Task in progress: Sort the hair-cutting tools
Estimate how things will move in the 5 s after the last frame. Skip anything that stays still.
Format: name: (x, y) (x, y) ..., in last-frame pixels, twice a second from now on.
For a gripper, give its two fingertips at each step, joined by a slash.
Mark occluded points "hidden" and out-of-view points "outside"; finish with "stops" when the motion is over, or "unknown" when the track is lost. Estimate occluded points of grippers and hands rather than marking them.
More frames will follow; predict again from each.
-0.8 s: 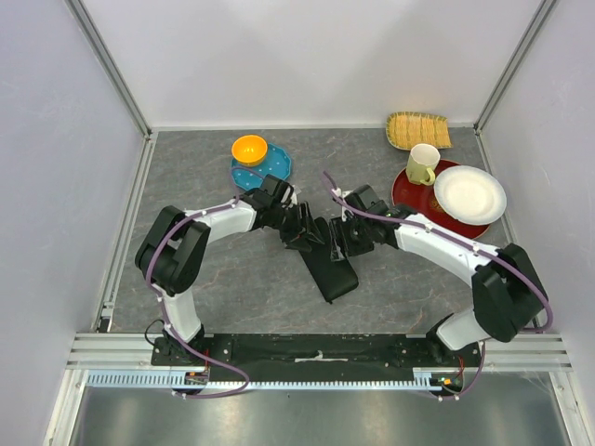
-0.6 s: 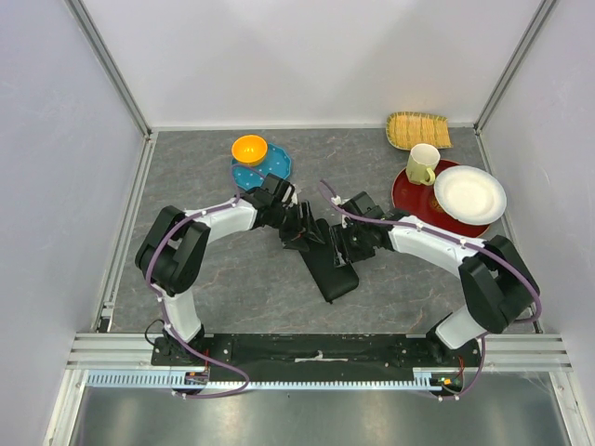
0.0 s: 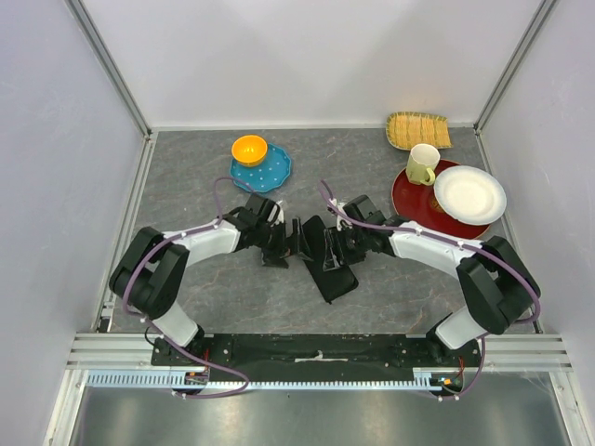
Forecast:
black zippered case: (327, 259) (319, 246) (304, 224) (301, 216) (297, 201) (282, 179) (278, 176) (275, 171) (274, 168) (274, 167) (278, 171)
robot's left gripper: (289, 265)/(312, 257) (290, 261)/(309, 256) (289, 231)/(301, 225) (296, 214)/(303, 211) (296, 198)/(299, 197) (281, 175)/(286, 173) (277, 173)/(281, 170) (272, 169)/(277, 166) (275, 169)/(280, 166) (271, 166)/(275, 162) (277, 170)/(281, 166)
robot's right gripper: (325, 268)/(335, 265) (322, 257)/(322, 257) (308, 237)/(308, 237) (303, 229)/(303, 229) (303, 216)/(315, 214) (316, 213)/(332, 208) (288, 228)/(299, 225) (284, 221)/(284, 221) (292, 223)/(292, 223) (297, 223)/(297, 223) (308, 219)/(308, 219)

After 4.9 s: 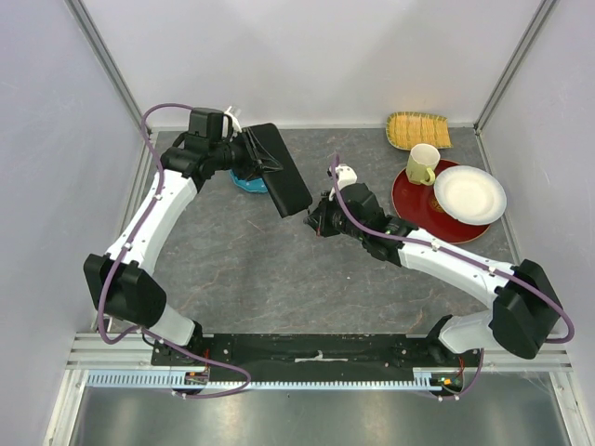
black zippered case: (278, 170) (281, 175) (285, 192) (293, 216) (303, 237) (314, 255) (318, 265) (314, 253) stops
robot's left gripper: (276, 169)/(280, 166) (280, 176)/(283, 174) (286, 193)/(288, 193) (294, 221)/(296, 222) (304, 239)/(304, 241) (313, 259)/(314, 261) (318, 269)/(319, 271) (314, 257)/(316, 259) (317, 245)/(320, 245) (304, 242)/(324, 237) (243, 208)/(272, 207)
robot's right gripper: (307, 219)/(307, 219) (316, 216)/(316, 216) (319, 207)/(319, 207) (321, 178)/(321, 178) (330, 180)/(330, 180) (337, 196)/(337, 196) (325, 206)/(325, 206) (343, 196)/(352, 176) (361, 180)/(389, 166) (348, 183)/(378, 177) (359, 180)/(389, 183)

